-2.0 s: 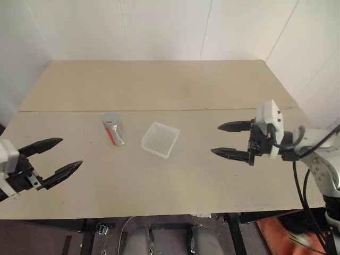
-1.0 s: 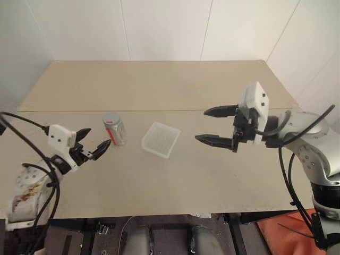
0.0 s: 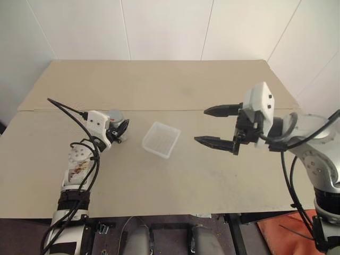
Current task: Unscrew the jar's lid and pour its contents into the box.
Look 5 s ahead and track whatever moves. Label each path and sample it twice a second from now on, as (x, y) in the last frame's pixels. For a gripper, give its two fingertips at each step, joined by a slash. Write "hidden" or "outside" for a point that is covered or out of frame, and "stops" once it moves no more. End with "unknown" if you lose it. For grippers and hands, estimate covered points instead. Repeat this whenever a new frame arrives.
clear jar with red stripe: (118, 128) (148, 119) (154, 120) (151, 130) (141, 122) (139, 122) (137, 122) (140, 121) (139, 120) stops
grey lid with red mark: (114, 117) (145, 102) (150, 102) (149, 110) (139, 104) (136, 105) (134, 105) (138, 104) (137, 103) stops
left gripper: (113, 114)/(129, 119) (159, 106)/(161, 121) (166, 107)/(169, 121) (165, 119)/(167, 138) (159, 111)/(158, 126) (157, 111)/(156, 126) (154, 111)/(153, 126) (157, 111)/(157, 125) (155, 109)/(156, 124) stops
right gripper: (203, 112)/(194, 138) (150, 87)/(142, 112) (142, 92)/(136, 107) (133, 100)/(141, 121) (165, 87)/(164, 108) (162, 87)/(159, 109) (159, 87)/(154, 111) (140, 87)/(133, 113) (144, 83)/(135, 106) (151, 82)/(142, 105) (137, 87)/(128, 111)

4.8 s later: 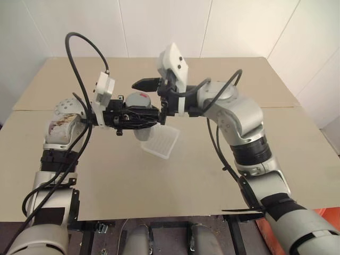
clear jar with red stripe: (141, 119) (138, 118) (139, 119) (139, 120) (138, 120) (138, 120) (139, 120) (132, 116) (133, 107) (152, 109) (158, 104)
grey lid with red mark: (138, 101) (136, 101) (137, 101) (137, 101) (136, 103) (136, 103) (136, 102) (175, 115) (200, 138) (200, 148) (200, 148)
left gripper: (157, 108)/(158, 123) (155, 107)/(155, 122) (155, 108)/(156, 123) (156, 109)/(156, 123) (155, 109)/(155, 124) (155, 110)/(155, 124) (155, 110)/(155, 124) (147, 105)/(149, 119) (146, 95)/(147, 109) (163, 103)/(166, 112) (169, 102)/(173, 106)
right gripper: (131, 87)/(122, 111) (144, 88)/(136, 112) (137, 84)/(127, 109) (131, 82)/(121, 108) (136, 87)/(127, 115) (135, 86)/(127, 113) (131, 89)/(124, 110) (171, 107)/(163, 121) (205, 116)/(195, 130) (198, 115)/(189, 133) (191, 115)/(182, 135)

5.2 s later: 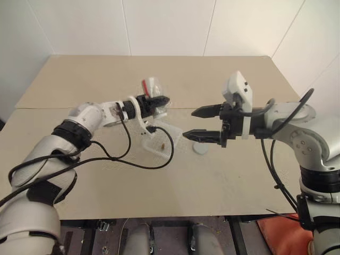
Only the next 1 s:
clear jar with red stripe: (155, 98) (134, 112) (135, 126)
left gripper: (167, 96)/(170, 100) (132, 102)/(146, 108) (130, 115)/(147, 120)

